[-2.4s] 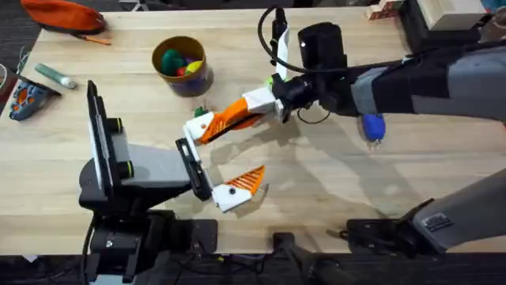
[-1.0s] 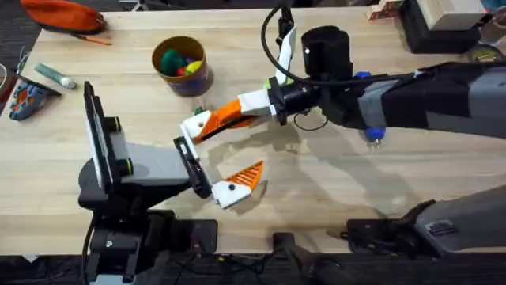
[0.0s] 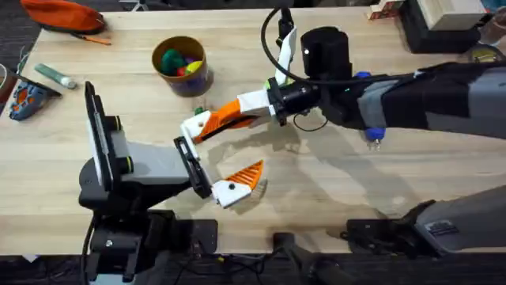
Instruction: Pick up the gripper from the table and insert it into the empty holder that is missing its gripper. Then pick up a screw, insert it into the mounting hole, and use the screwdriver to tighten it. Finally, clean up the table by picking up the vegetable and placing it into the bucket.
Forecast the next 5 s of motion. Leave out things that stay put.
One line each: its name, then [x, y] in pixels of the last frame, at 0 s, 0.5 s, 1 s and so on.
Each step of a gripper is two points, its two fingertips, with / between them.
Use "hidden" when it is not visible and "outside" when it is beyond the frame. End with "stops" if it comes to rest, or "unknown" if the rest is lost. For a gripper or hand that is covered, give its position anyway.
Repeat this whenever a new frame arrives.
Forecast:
right gripper: [213, 119]/[219, 127] [213, 118]/[219, 126] [213, 117]/[218, 125] [212, 117]/[217, 125] [211, 117]/[217, 125] [211, 116]/[216, 124] [211, 116]/[216, 124] [211, 116]/[217, 124] [211, 116]/[217, 124] [211, 115]/[221, 126] [212, 113]/[230, 127]

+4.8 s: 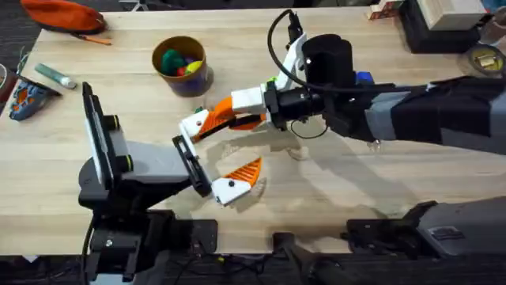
left gripper: [236, 116]/[262, 157] [239, 119]/[263, 161] [241, 122]/[265, 165] stops
right gripper: [212, 113]/[229, 127] [212, 112]/[232, 127] [213, 110]/[238, 129] [230, 100]/[257, 114] [282, 88]/[291, 94] [313, 79]/[318, 83] [309, 77]/[317, 76] [297, 76]/[310, 70] [287, 82]/[306, 68] [281, 96]/[306, 75] [275, 108]/[305, 81]

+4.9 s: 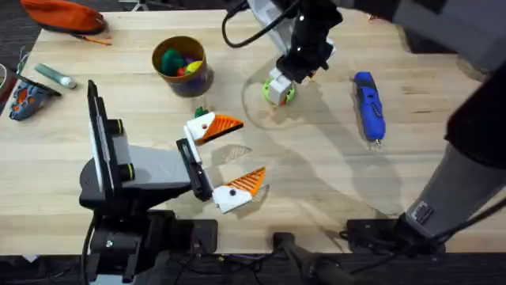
right gripper: [275, 108]/[306, 80] [273, 110]/[300, 87] [274, 107]/[298, 88] [276, 103]/[295, 89] [278, 103]/[294, 91] [280, 101]/[292, 92] [281, 101]/[291, 93] [283, 100]/[291, 93] [285, 99]/[290, 93] [286, 97]/[290, 93] [287, 94]/[292, 90]

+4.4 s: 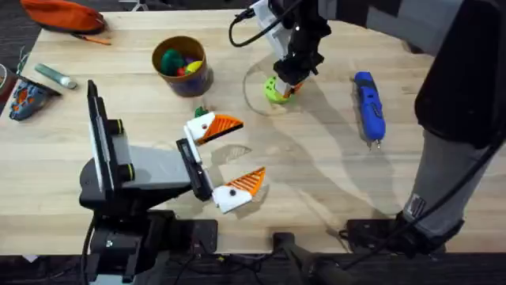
right gripper: [285, 98]/[290, 93] [287, 94]/[292, 90] [289, 91]/[294, 87] [293, 83]/[298, 80] [304, 66]/[309, 64] [300, 68]/[305, 66] [284, 88]/[289, 86] [263, 100]/[267, 97] [240, 109]/[244, 106] [219, 123]/[222, 120] [209, 129]/[211, 126]

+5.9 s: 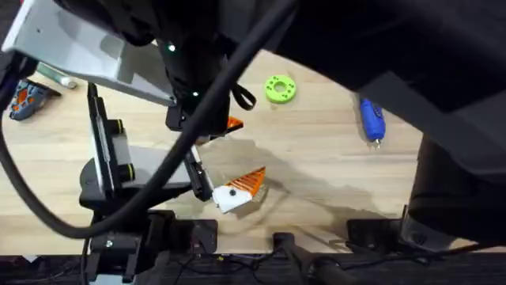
right gripper: [203, 128]/[206, 125] [203, 128]/[206, 125] [203, 128]/[206, 125] [203, 128]/[206, 125] [203, 128]/[206, 125] [203, 128]/[206, 125] [203, 128]/[206, 125] [203, 131]/[206, 123] [203, 137]/[206, 120] [206, 150]/[211, 105] [206, 144]/[217, 95]

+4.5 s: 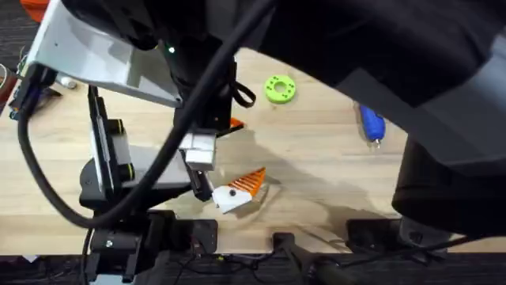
orange and white gripper finger: [215, 127] [215, 127] [215, 127] [215, 127] [215, 127] [216, 128] [219, 137] [223, 146] stops
small black screw: hidden hidden hidden hidden hidden [206, 128] [209, 137] [213, 146] stops
left gripper: [244, 125]/[265, 167] [244, 124]/[265, 167] [244, 124]/[265, 167] [244, 124]/[265, 167] [244, 124]/[265, 167] [244, 126]/[264, 165] [248, 134]/[259, 156] [252, 142]/[255, 147] stops
right gripper: [206, 150]/[211, 105] [206, 144]/[217, 95] [210, 129]/[230, 81] [261, 111]/[283, 80] [312, 93]/[336, 78] [353, 79]/[378, 77] [353, 77]/[379, 76] [353, 75]/[379, 75] [352, 79]/[385, 77] [351, 84]/[391, 80] [350, 89]/[398, 83]

